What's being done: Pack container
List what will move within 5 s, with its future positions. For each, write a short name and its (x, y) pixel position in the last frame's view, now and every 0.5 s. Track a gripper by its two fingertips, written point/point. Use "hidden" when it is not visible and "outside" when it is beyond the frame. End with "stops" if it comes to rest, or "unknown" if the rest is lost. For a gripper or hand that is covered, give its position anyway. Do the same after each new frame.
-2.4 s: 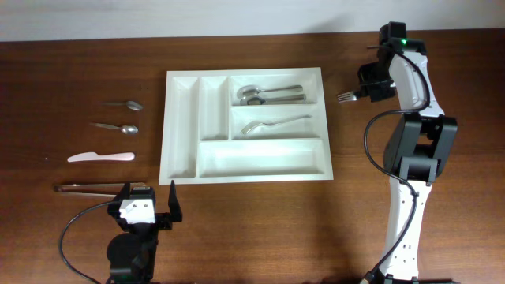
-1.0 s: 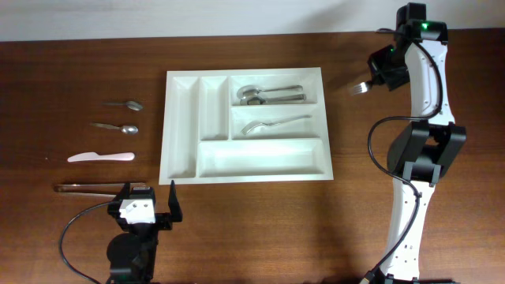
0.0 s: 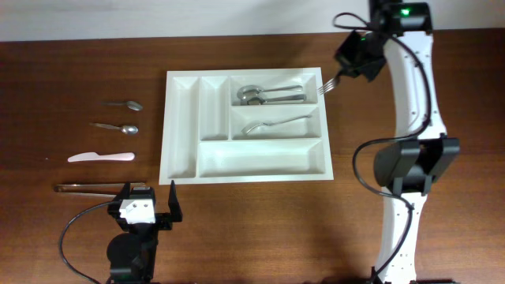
metal fork: (347, 75) (293, 91) (281, 105) (278, 122) stops
metal fork: (275, 124) (275, 124) (275, 124) (275, 125) (271, 132) stops
robot's left gripper: (129, 184)/(171, 182) (129, 184)/(171, 182) (129, 184)/(171, 182) (129, 184)/(171, 182) (129, 184)/(171, 182) (129, 184)/(171, 182) (129, 184)/(171, 182) (129, 184)/(171, 182) (129, 184)/(171, 182) (127, 181)/(170, 180) (80, 187)/(131, 174)
robot's right gripper: (338, 71)/(339, 71) (282, 87)/(282, 87) (278, 110)/(278, 110) (265, 129)/(265, 129) (259, 122)/(265, 130) (253, 107)/(266, 120) (315, 82)/(340, 86) (384, 73)/(402, 75) (450, 85)/(486, 106) (446, 84)/(480, 107) (445, 84)/(480, 107)

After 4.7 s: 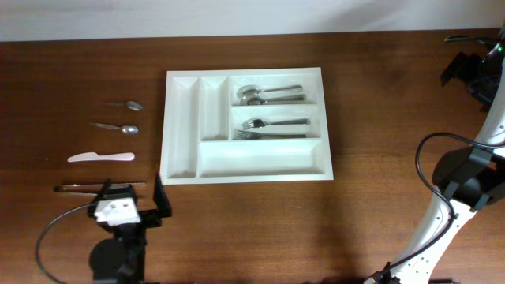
robot's left gripper: (112, 180)/(157, 174) (78, 185)/(128, 170) (84, 181)/(129, 163) (54, 182)/(91, 148) (71, 169)/(116, 143) (58, 183)/(93, 145) (68, 198)/(85, 157) (55, 223)/(61, 181) (85, 225)/(92, 187) (84, 209)/(91, 172) (94, 207)/(96, 186)

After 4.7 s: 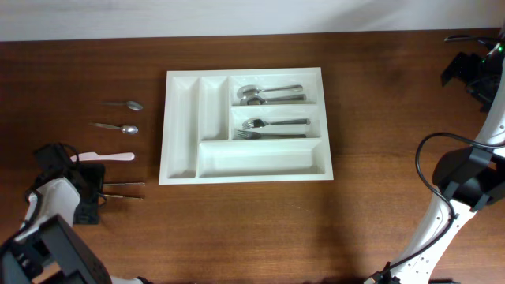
metal tongs: (99, 189) (96, 193) (102, 200) (121, 177) (141, 154) (166, 134) (216, 125) (254, 131) (253, 148) (245, 149) (251, 157)
robot's left gripper: (91, 214)/(97, 178) (96, 201)/(97, 194) (101, 204)/(101, 203) (72, 175)/(73, 173) (96, 149)/(98, 147) (167, 130)/(169, 127) (227, 124)/(228, 121) (255, 134)/(256, 131) (249, 147)/(250, 145) (239, 147)/(240, 145) (246, 157)/(247, 154)

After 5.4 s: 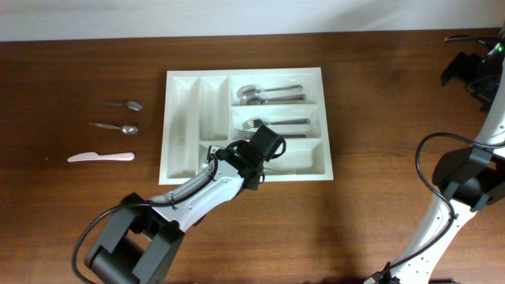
pink plastic knife: (101, 157) (101, 157) (101, 157) (101, 157) (101, 157) (101, 157) (101, 157) (100, 158) (99, 160) (103, 153) (110, 139)
robot's left gripper: (249, 165)/(250, 160) (260, 155)/(266, 128) (251, 101)/(274, 75) (144, 127)/(185, 114) (114, 134)/(153, 116) (100, 175)/(116, 140) (105, 186)/(109, 159) (115, 180)/(117, 154) (116, 180)/(119, 153) (115, 168)/(116, 163) (119, 168)/(119, 168)

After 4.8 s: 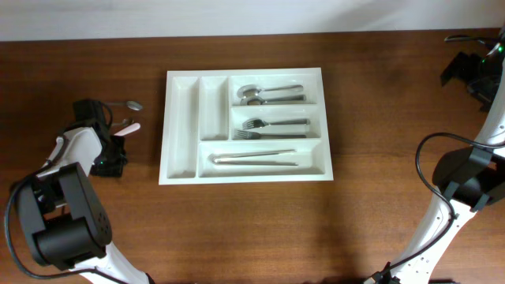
robot's left gripper: (118, 167)/(118, 167) (116, 174)/(122, 152) (116, 160)/(122, 133) (117, 156)/(122, 128) (118, 163)/(126, 130) (107, 147)/(117, 111) (108, 155)/(107, 118) (108, 152)/(101, 117) (113, 157)/(107, 125) (122, 164)/(118, 134) (121, 165)/(116, 136)

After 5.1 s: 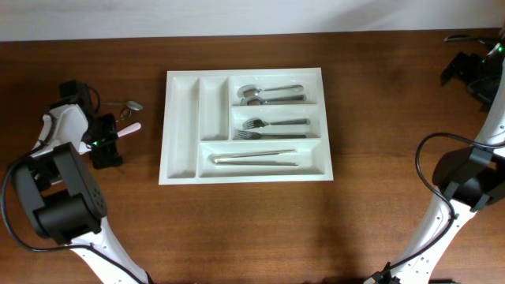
pink plastic knife: (110, 139) (112, 144) (113, 147) (113, 147) (113, 151) (114, 155) (114, 155) (111, 150) stops
robot's left gripper: (120, 166)/(114, 137) (116, 168)/(114, 140) (113, 169)/(112, 141) (111, 159)/(110, 146) (112, 155)/(112, 152) (114, 159)/(114, 156) (113, 159)/(113, 156) (108, 147)/(108, 147) (106, 153)/(107, 146) (105, 164)/(109, 142) (114, 161)/(118, 143)

